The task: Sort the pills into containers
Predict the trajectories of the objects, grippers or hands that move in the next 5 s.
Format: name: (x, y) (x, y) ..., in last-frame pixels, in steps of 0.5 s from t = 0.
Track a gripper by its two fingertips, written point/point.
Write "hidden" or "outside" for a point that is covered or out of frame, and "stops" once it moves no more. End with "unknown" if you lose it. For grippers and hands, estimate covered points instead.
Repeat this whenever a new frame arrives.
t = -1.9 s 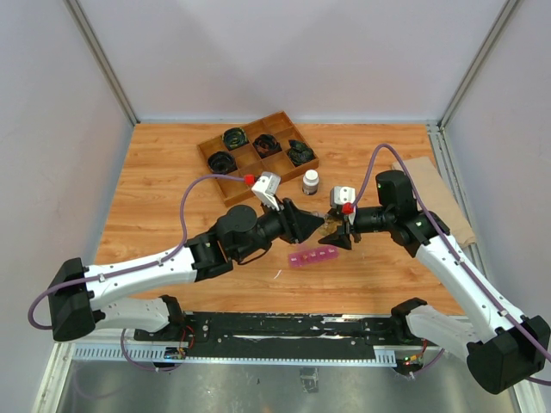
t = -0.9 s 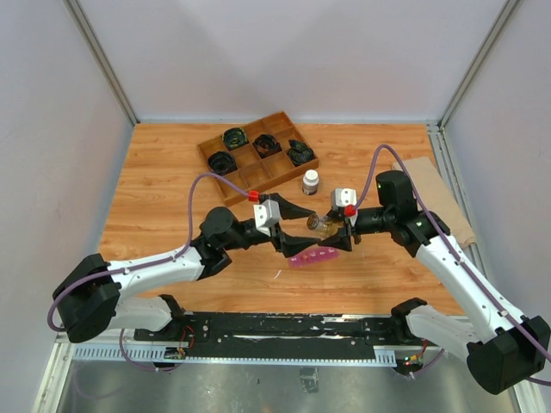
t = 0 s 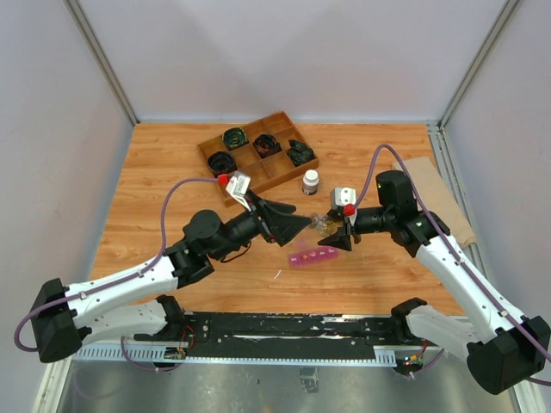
robot's left gripper: (295, 207)/(310, 217) (306, 210)/(323, 216) (313, 216)/(322, 219) (315, 221)/(321, 234) (308, 214)/(315, 249) (292, 211)/(301, 230) (297, 211)/(315, 221) (312, 213)/(324, 219) (313, 215)/(325, 221) (316, 217)/(325, 224) (316, 218)/(320, 231)

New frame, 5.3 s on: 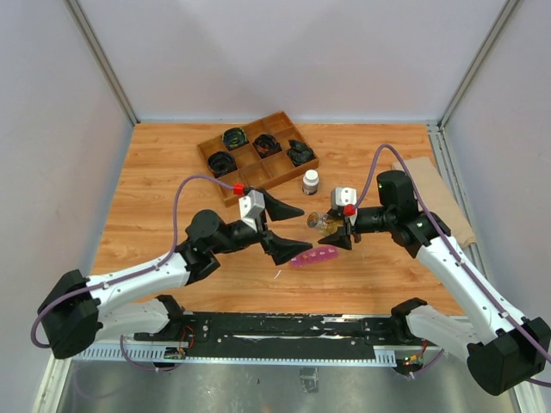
robot's left gripper: (304, 213)/(312, 244) (303, 210)/(317, 227) (312, 213)/(323, 220) (315, 217)/(321, 227) (310, 202)/(321, 232) (300, 203)/(314, 221) (308, 208)/(322, 219) (315, 212)/(324, 219) (315, 213)/(323, 220) (305, 211)/(315, 217) (253, 199)/(265, 201)

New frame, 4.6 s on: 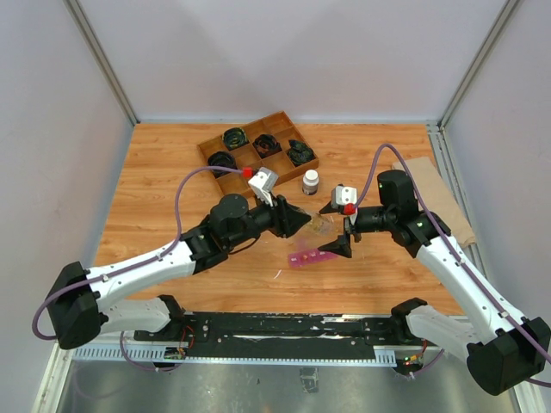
clear pill bottle: (318, 223) hidden hidden hidden hidden hidden hidden (245, 208) hidden hidden hidden
robot's left gripper: (300, 209)/(310, 215) (249, 198)/(261, 200) (239, 197)/(251, 200) (238, 188)/(257, 191) (273, 218)/(278, 221) (278, 230)/(281, 231) (282, 231)/(284, 232) (282, 230)/(285, 231) (280, 231)/(283, 232) (285, 230)/(288, 231) (293, 232)/(296, 233)
robot's right gripper: (318, 247)/(320, 212) (318, 247)/(320, 213) (319, 246)/(320, 212) (318, 249)/(318, 215) (326, 266)/(319, 236) (330, 265)/(324, 239) (329, 262)/(323, 238) (329, 261)/(322, 239) (328, 263)/(321, 241) (326, 263)/(319, 245) (325, 261)/(321, 248)

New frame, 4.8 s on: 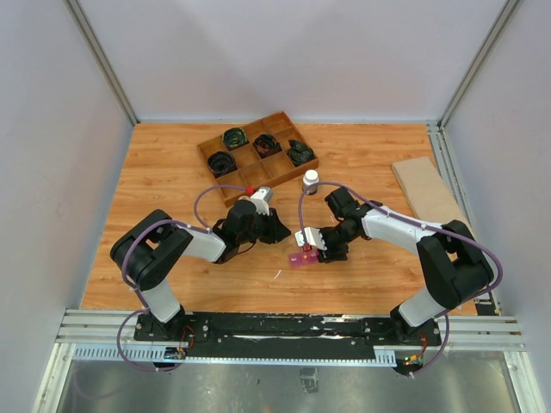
robot's left gripper: (288, 231)/(291, 232) (299, 234)/(301, 235) (306, 249)/(307, 250) (304, 254)/(305, 254) (306, 252)/(306, 252) (304, 254)/(305, 254) (304, 253)/(304, 253) (305, 252)/(305, 252) (302, 260)/(302, 260) (289, 262)/(291, 262) (268, 243)/(280, 257)
robot's right gripper: (326, 262)/(320, 247) (325, 260)/(321, 248) (325, 260)/(321, 249) (325, 260)/(321, 249) (325, 260)/(321, 249) (325, 260)/(321, 248) (325, 260)/(321, 248) (325, 260)/(321, 248) (325, 260)/(321, 247) (325, 265)/(319, 242) (326, 257)/(321, 229)

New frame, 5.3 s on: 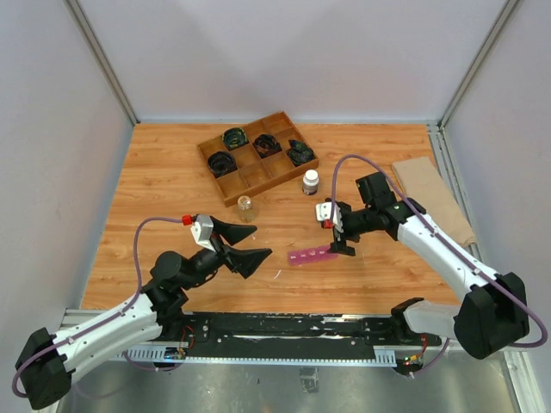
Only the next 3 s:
robot's left gripper: (257, 227)/(271, 248) (252, 199)/(272, 220) (239, 163)/(262, 180) (239, 160)/(259, 181) (231, 168)/(250, 192) (237, 177)/(255, 199) (239, 180)/(258, 201)
robot's right gripper: (327, 251)/(324, 222) (342, 218)/(351, 184) (359, 185)/(385, 156) (367, 176)/(398, 153) (370, 175)/(402, 154) (373, 174)/(407, 153) (375, 174)/(408, 155)

